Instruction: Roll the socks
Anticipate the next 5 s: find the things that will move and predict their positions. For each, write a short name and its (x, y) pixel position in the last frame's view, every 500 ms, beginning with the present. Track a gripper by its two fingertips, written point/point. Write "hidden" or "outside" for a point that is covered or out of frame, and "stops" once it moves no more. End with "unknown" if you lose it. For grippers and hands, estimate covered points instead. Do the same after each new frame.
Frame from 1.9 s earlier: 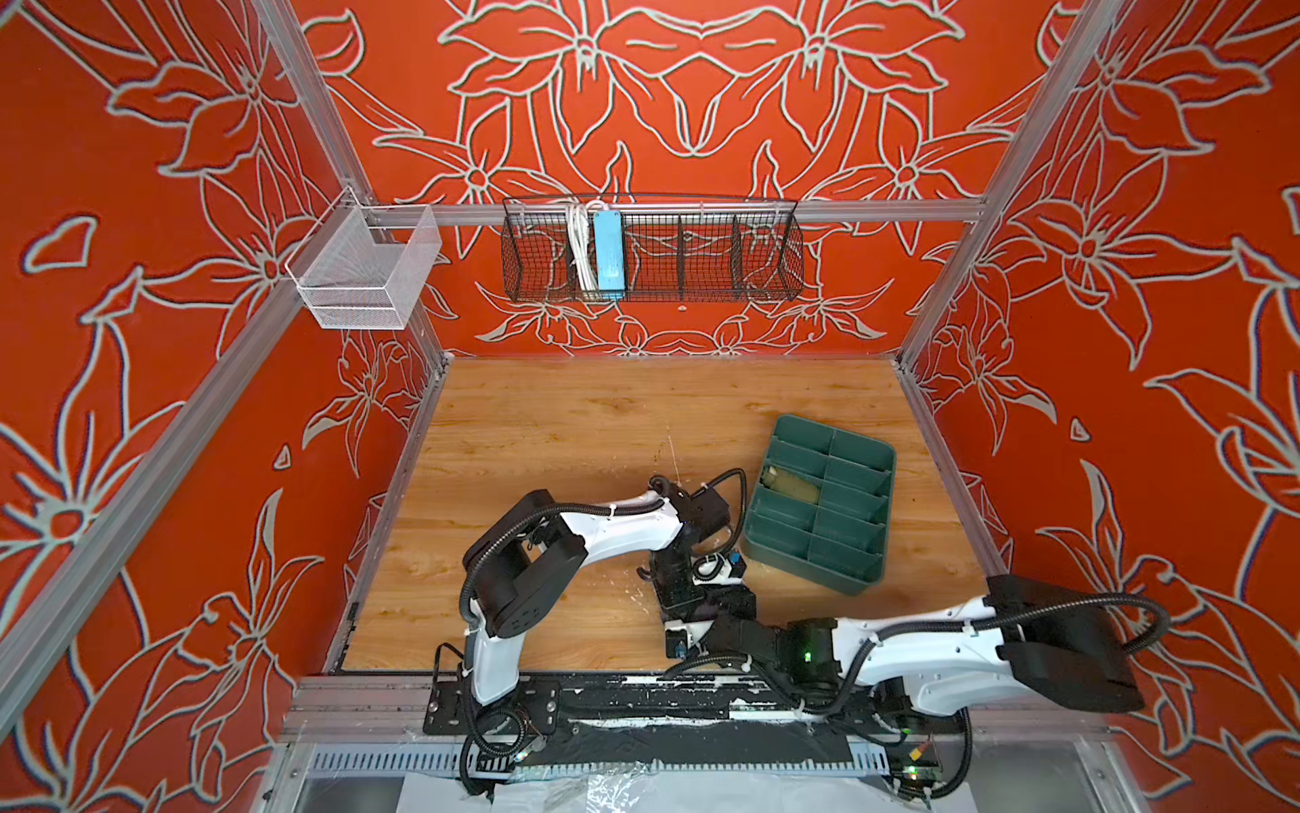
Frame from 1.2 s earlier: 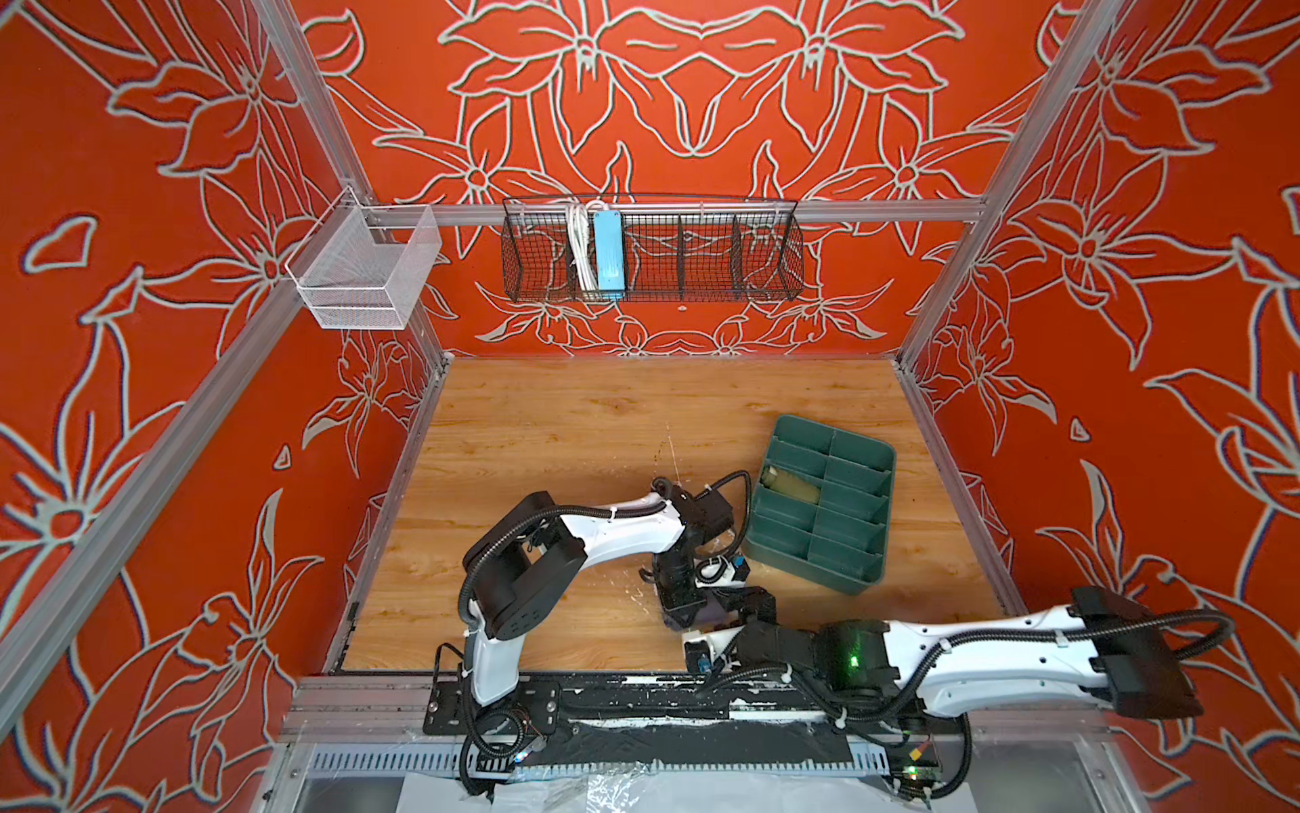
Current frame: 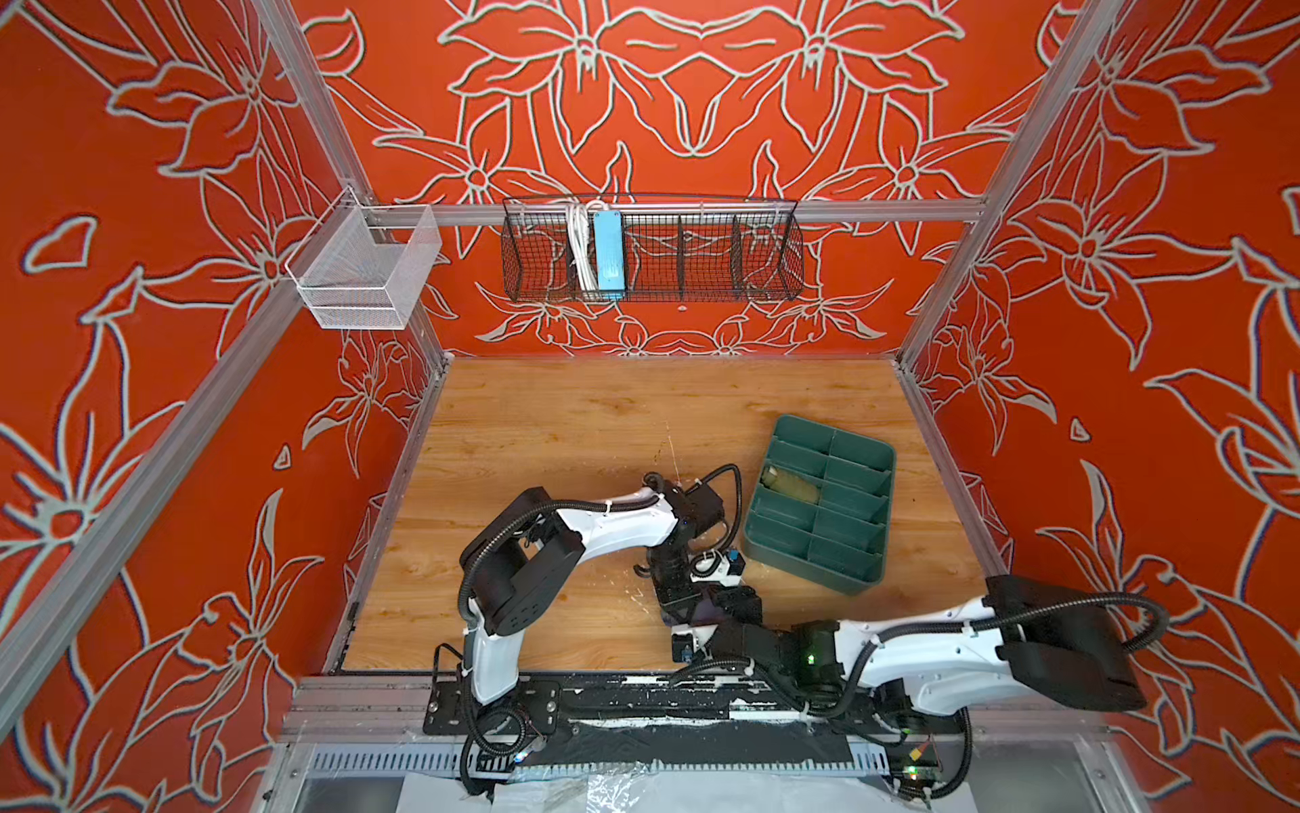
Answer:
purple sock: (705, 608) (703, 606) hidden (689, 587) hidden (678, 596) hidden hidden hidden (682, 581) hidden
left gripper: (672, 618)/(689, 612) (672, 618)/(689, 612) (668, 610)/(685, 601) (656, 587)/(678, 576) (579, 441)/(619, 500) (645, 561)/(671, 590) (660, 579)/(684, 598) (667, 582)/(691, 594) (671, 582)/(695, 590) (681, 584)/(699, 590) (692, 594)/(707, 596)
right gripper: (719, 596)/(750, 589) (711, 600)/(741, 593) (688, 597)/(717, 589) (672, 592)/(700, 585) (691, 605)/(713, 607) (691, 602)/(709, 602) (689, 596)/(707, 595) (687, 589)/(704, 587) (689, 583)/(708, 580) (715, 547)/(739, 561) (782, 483)/(793, 526)

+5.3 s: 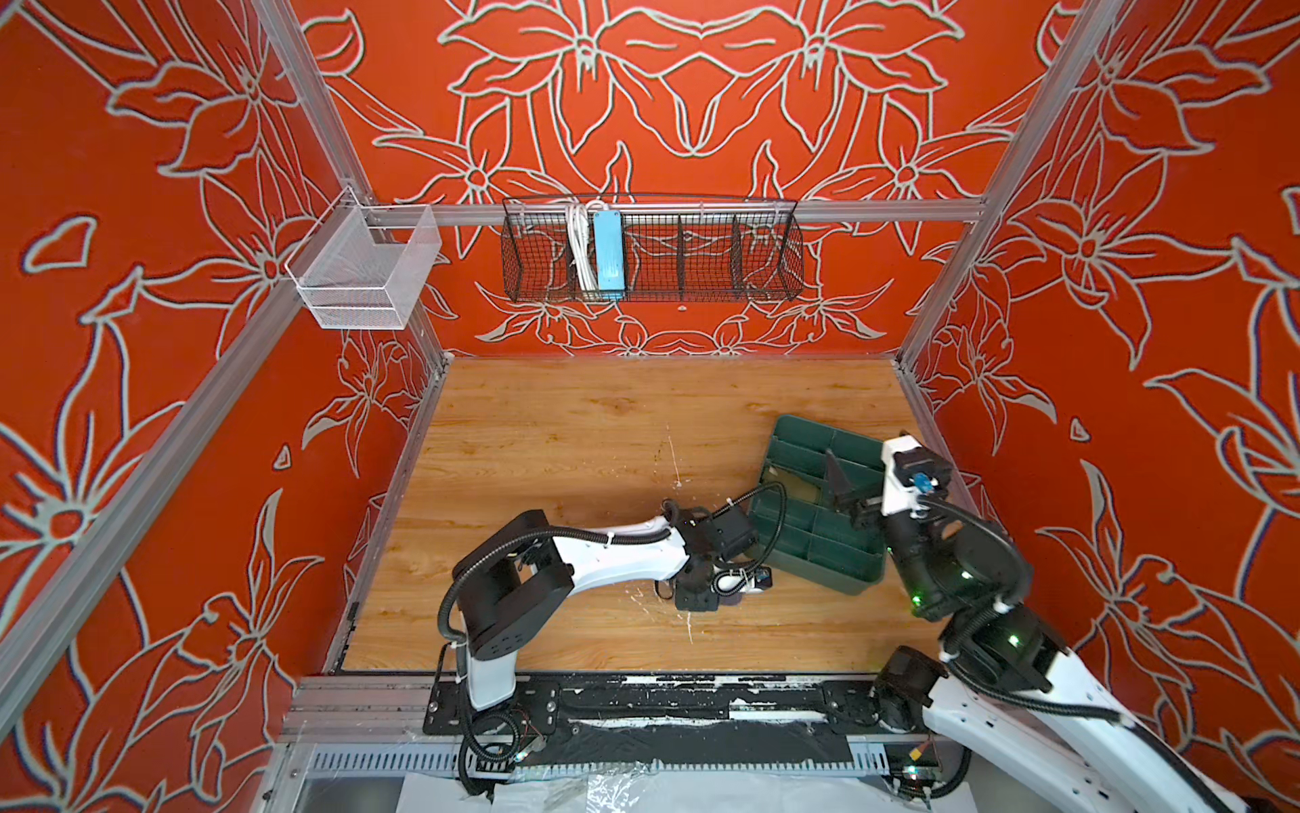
purple sock: (719, 591) (715, 583) (709, 579) (706, 580) (698, 581) (685, 581) (679, 581) (676, 580) (677, 577) (677, 575) hidden
left gripper: (695, 602)/(709, 600) (690, 593)/(706, 589) (689, 589)/(705, 585) (687, 587)/(703, 583) (680, 582)/(697, 578) (671, 574)/(688, 570) (667, 570)/(685, 562) (659, 544)/(680, 537) (606, 468)/(642, 507) (617, 510)/(653, 552) (647, 568)/(677, 587)
right gripper: (829, 451)/(825, 506) (797, 496)/(818, 543) (741, 545)/(748, 574) (720, 563)/(734, 585) (704, 564)/(716, 590) (691, 570)/(704, 591) (685, 575)/(699, 591) stops

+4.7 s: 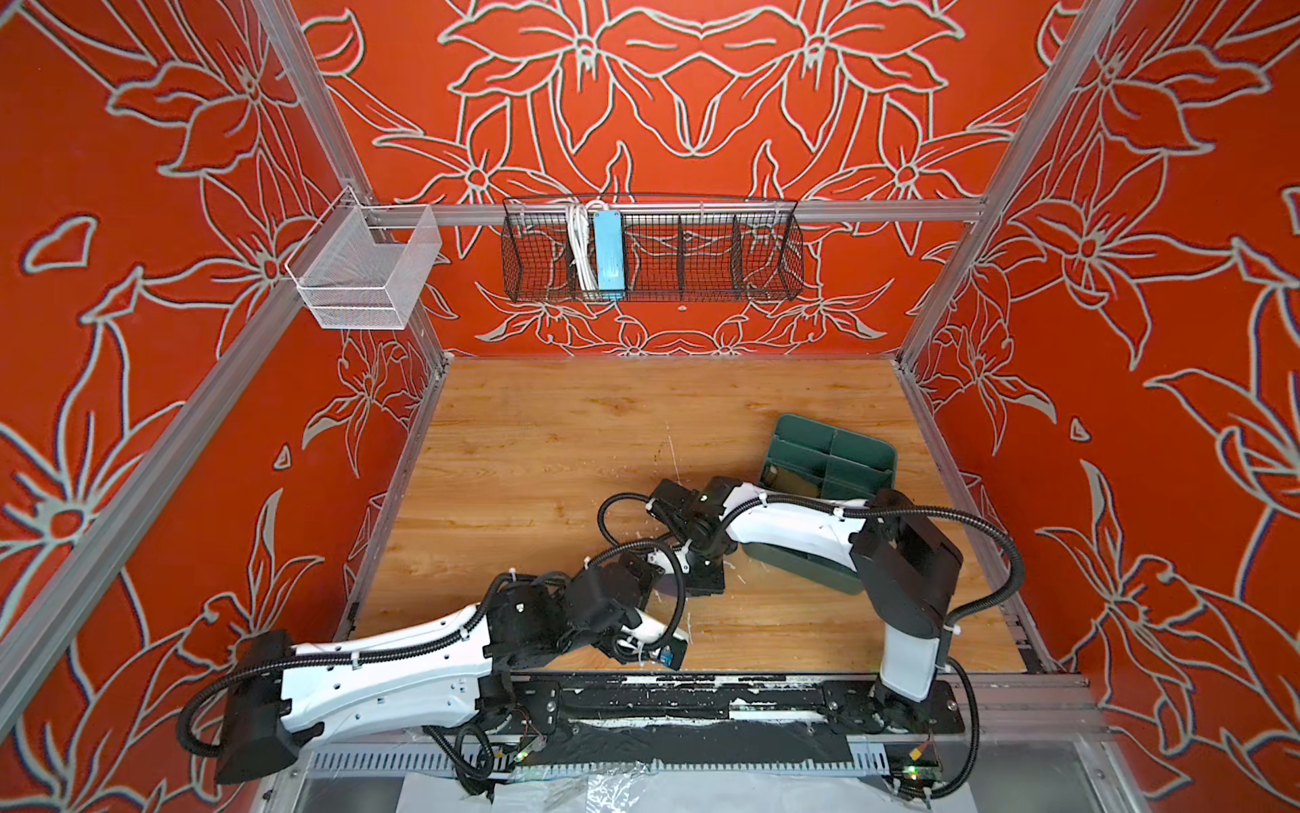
purple sock: (676, 575) hidden hidden hidden (678, 570) (687, 569) (697, 569) (697, 563) (695, 571) (719, 534) (737, 520)
left gripper: (646, 567)/(676, 591) (648, 569)/(678, 585) (651, 571)/(679, 578) (656, 570)/(681, 575) (665, 570)/(686, 575) (671, 572)/(689, 574) (675, 575)/(692, 573) (671, 571)/(690, 567) (669, 578)/(687, 574) (699, 543)/(711, 533) (719, 529)/(729, 516)
right gripper: (685, 583)/(705, 589) (681, 580)/(701, 583) (679, 576)/(699, 576) (682, 572)/(703, 572) (700, 562)/(723, 569) (749, 545)/(781, 573) (799, 531)/(838, 578) (812, 512)/(838, 553) (838, 487)/(849, 512) (871, 488)/(880, 501) (871, 494)/(881, 503)

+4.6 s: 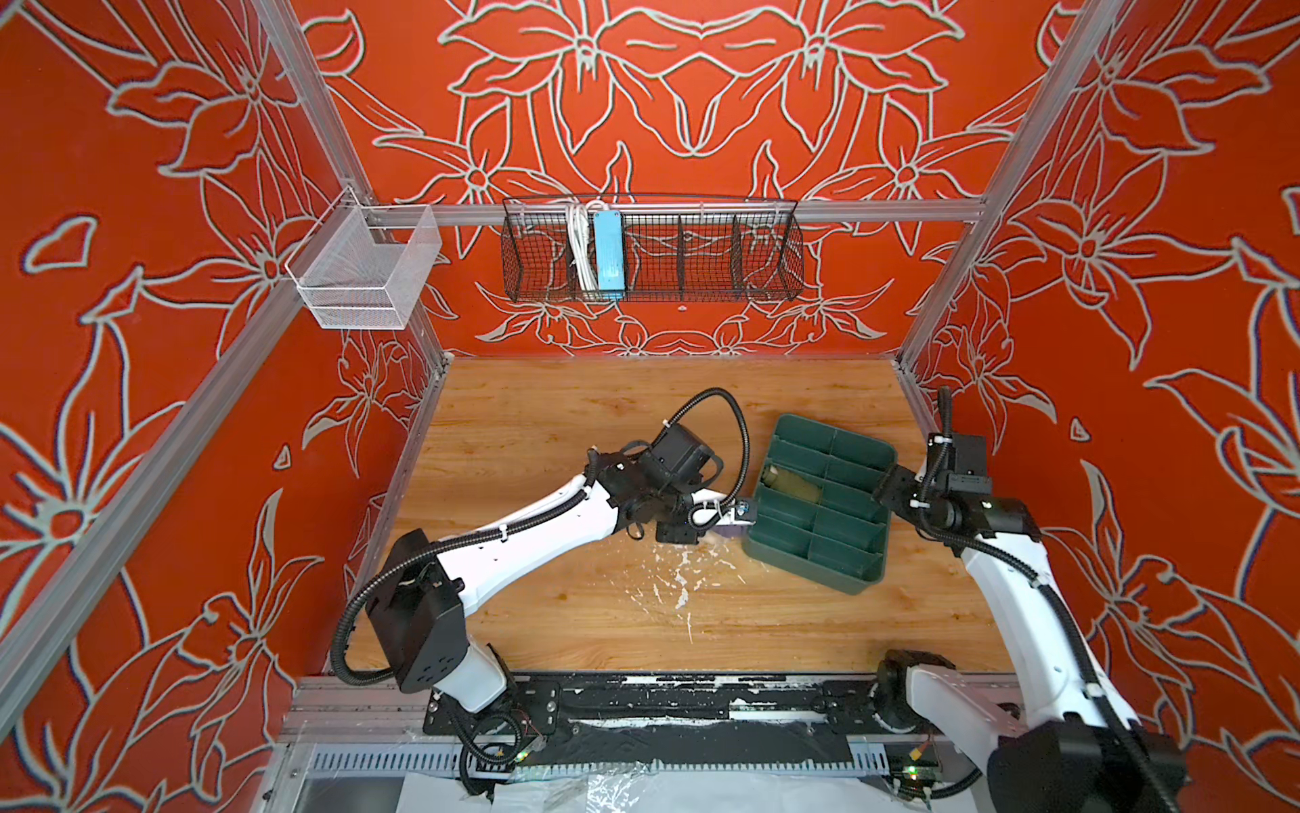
purple sock: (725, 524) (739, 518) (754, 512) (768, 506) (760, 519) (751, 532) (746, 538) (732, 543) (717, 548) (717, 552) hidden
green divided tray: (821, 502) (812, 499) (804, 495) (796, 492) (776, 501) (756, 510) (748, 516) (741, 520) stops
left gripper: (707, 535)/(717, 522) (722, 527)/(732, 515) (738, 520)/(747, 507) (754, 512)/(762, 500) (747, 526)/(755, 514) (741, 540)/(749, 528) (734, 546)/(742, 534) (720, 550)/(729, 538) (707, 554)/(715, 542) (705, 560)/(715, 548) (700, 563)/(712, 552)
right gripper: (877, 490)/(888, 500) (869, 495)/(880, 503) (861, 499)/(871, 507) (853, 504)/(863, 510) (836, 510)/(846, 515) (820, 515)/(828, 519) (811, 516)/(821, 520) (802, 516)/(812, 520) stops

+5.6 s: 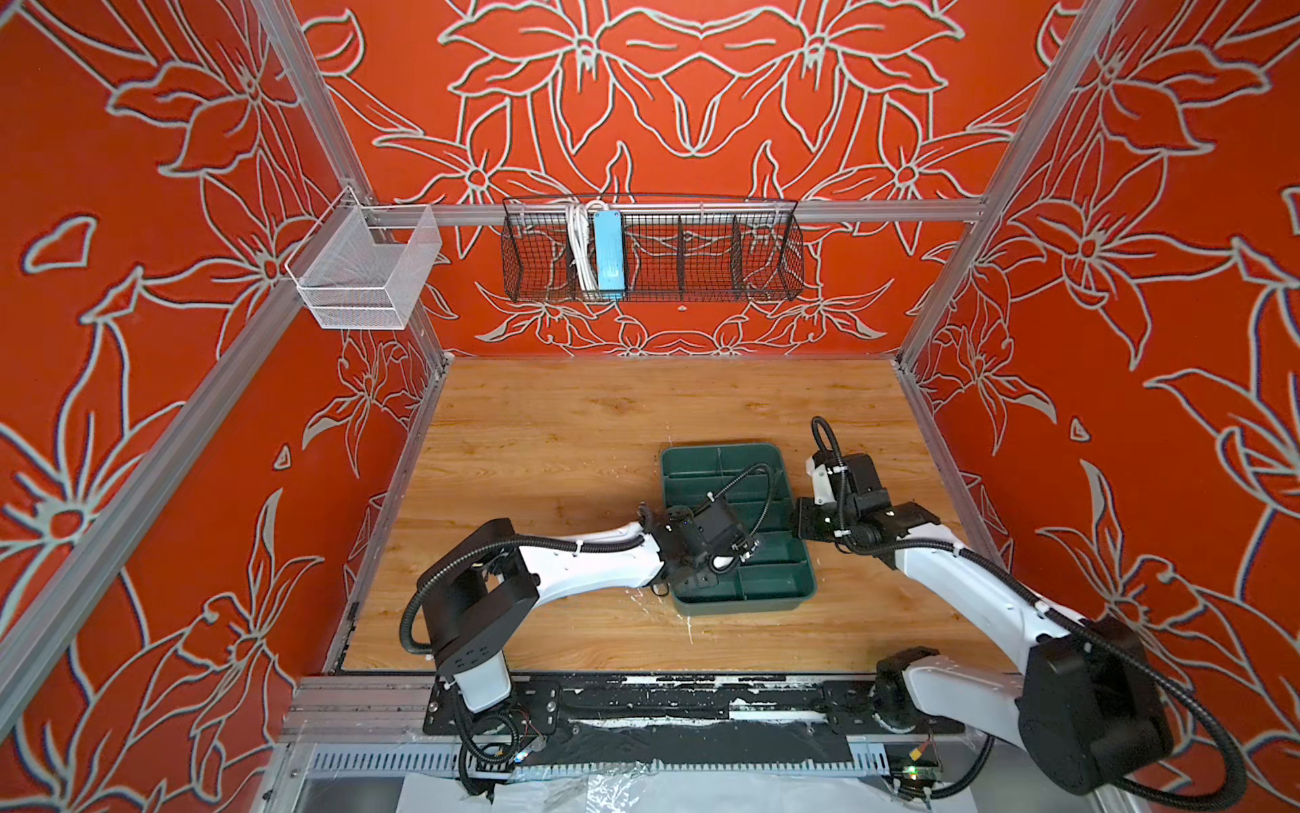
purple sock: hidden hidden hidden hidden (713, 545) (697, 538) (679, 530) stops
green divided tray: (737, 526) (738, 527) (739, 528) (737, 527) (741, 521) (726, 513) (709, 506) stops
left gripper: (697, 563)/(709, 555) (697, 563)/(709, 555) (701, 565)/(713, 557) (699, 563)/(717, 555) (695, 555)/(723, 528) (646, 526)/(661, 496) (595, 494)/(595, 464) (557, 507)/(553, 476) stops
right gripper: (796, 520)/(806, 524) (796, 521)/(807, 525) (798, 522)/(808, 526) (796, 520)/(807, 525) (800, 518)/(810, 522) (783, 507)/(793, 512) (765, 495)/(775, 501) (798, 449)/(800, 474) (836, 469)/(833, 500) (824, 480)/(822, 509) (820, 474)/(818, 504)

